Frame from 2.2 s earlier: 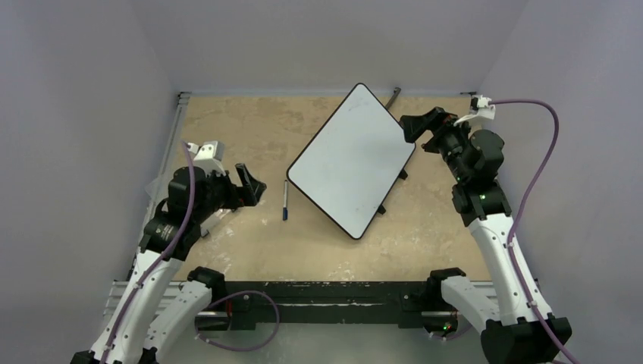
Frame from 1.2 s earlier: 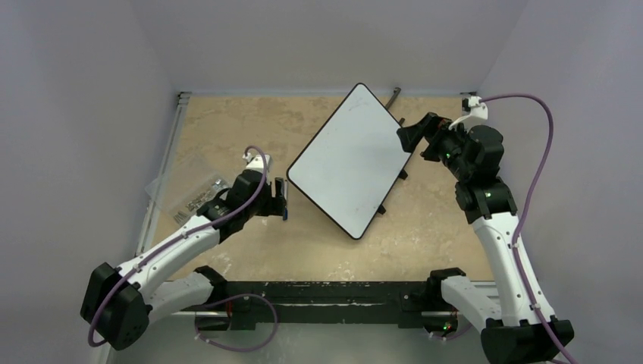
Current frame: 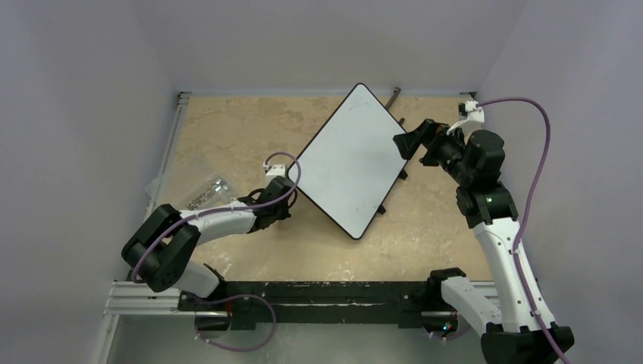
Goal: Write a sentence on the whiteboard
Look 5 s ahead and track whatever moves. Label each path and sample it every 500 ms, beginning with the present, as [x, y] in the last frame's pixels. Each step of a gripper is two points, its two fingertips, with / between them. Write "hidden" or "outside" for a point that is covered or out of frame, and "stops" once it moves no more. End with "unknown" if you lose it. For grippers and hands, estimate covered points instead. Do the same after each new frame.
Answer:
white marker pen: hidden [269, 190] [277, 186] [284, 182] [304, 191] [325, 200] [335, 198] [339, 196] [337, 197] stops
blue marker cap: hidden hidden hidden [276, 203] [287, 211] [304, 218] [313, 215] [318, 211] [317, 213] stops
robot's left gripper: [281, 208]/[282, 208] [267, 207]/[269, 207] [259, 206]/[261, 206] [273, 201]/[275, 202] [289, 209]/[290, 210] [306, 215]/[307, 216] [317, 210]/[317, 211] [322, 206]/[323, 207] [321, 206]/[322, 207] stops
robot's right gripper: [396, 136]/[422, 139] [383, 140]/[407, 140] [353, 156]/[370, 149] [343, 174]/[351, 158] [332, 192]/[334, 168] [333, 195]/[334, 167] [331, 198]/[329, 171] [324, 195]/[323, 185] [322, 201]/[321, 194] [321, 204]/[321, 202] [321, 206]/[320, 202]

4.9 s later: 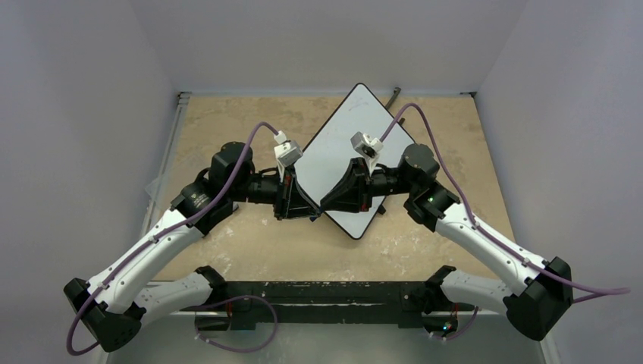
white marker pen: [335, 199] [335, 199] [335, 198] [335, 196] [335, 193] [336, 186] [341, 175] [348, 166] [352, 165] [356, 163] [360, 160]
blue marker cap: [315, 216] [314, 217] [315, 215] [317, 211] [318, 208] [311, 206] [298, 204] hidden hidden hidden hidden
robot's left gripper: [320, 210]/[320, 211] [319, 210]/[319, 212] [319, 211]/[319, 214] [317, 206]/[321, 214] [324, 210]/[324, 212] [317, 202]/[318, 204] [299, 207]/[301, 209] [282, 201]/[284, 201] [261, 220]/[264, 220] [262, 222]/[266, 221] [251, 220]/[272, 216]
robot's right gripper: [321, 205]/[320, 202] [321, 207]/[320, 202] [321, 207]/[321, 205] [320, 200]/[319, 198] [322, 201]/[321, 199] [318, 192]/[319, 190] [328, 173]/[328, 171] [331, 171]/[332, 170] [337, 166]/[338, 165] [340, 165]/[341, 164] [346, 161]/[348, 160]

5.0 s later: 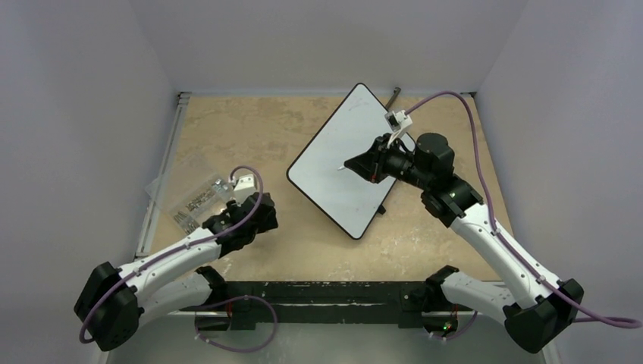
white marker pen: [361, 160] [366, 161] [374, 167] [385, 169] [391, 173] [392, 175] [392, 176] [390, 175] [386, 174] [378, 177] [375, 177]
black-framed whiteboard: [354, 161] [354, 161] [354, 161] [354, 161] [354, 161] [356, 160] [374, 174] [380, 179] stops
robot's left gripper: [250, 220]/[271, 215] [236, 186]/[263, 181] [271, 131]/[297, 132] [310, 120]/[328, 123] [331, 127]/[343, 128] [345, 129]/[352, 129] [365, 147]/[369, 149] [360, 148]/[372, 153] [329, 150]/[344, 154] [327, 166]/[338, 167] [340, 171]/[342, 171]
robot's right gripper: [347, 161]/[349, 160] [352, 161]/[354, 160] [360, 166]/[362, 165] [371, 168]/[373, 167] [378, 172]/[380, 171] [379, 174]/[381, 173] [379, 176]/[382, 175] [378, 176]/[380, 175] [374, 172]/[376, 171] [363, 177]/[365, 175] [362, 176]/[363, 175]

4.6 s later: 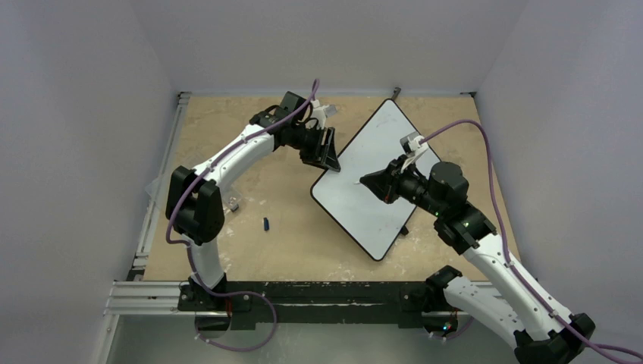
white marker pen: [376, 177] [375, 177] [375, 177] [367, 178] [356, 177] [345, 173] [341, 169] [341, 171] [344, 176] stops
robot's left gripper: [330, 168]/[339, 168] [342, 169]/[342, 170] [344, 157]/[345, 157] [334, 158]/[335, 158] stops
robot's right gripper: [363, 177]/[364, 175] [361, 176]/[363, 175] [361, 176]/[363, 175] [358, 175]/[360, 174] [342, 176]/[344, 175] [329, 174]/[330, 172] [327, 170]/[329, 168] [327, 170]/[329, 169] [330, 177]/[332, 176] [334, 184]/[336, 182] [336, 182]/[337, 180]

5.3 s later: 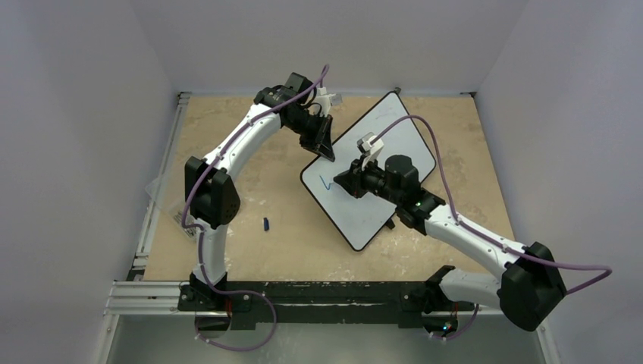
white marker pen: [349, 176] [349, 172] [348, 169] [348, 170] [348, 171] [349, 171] [349, 168] [348, 168] [349, 169] [353, 164] [354, 161]
robot's right gripper: [336, 176]/[338, 175] [338, 172]/[340, 170] [336, 170]/[338, 168] [335, 171]/[337, 169] [336, 174]/[337, 173] [338, 172]/[340, 171] [337, 169]/[339, 168] [335, 169]/[337, 168] [335, 172]/[337, 171] [342, 164]/[344, 163] [341, 161]/[343, 160]

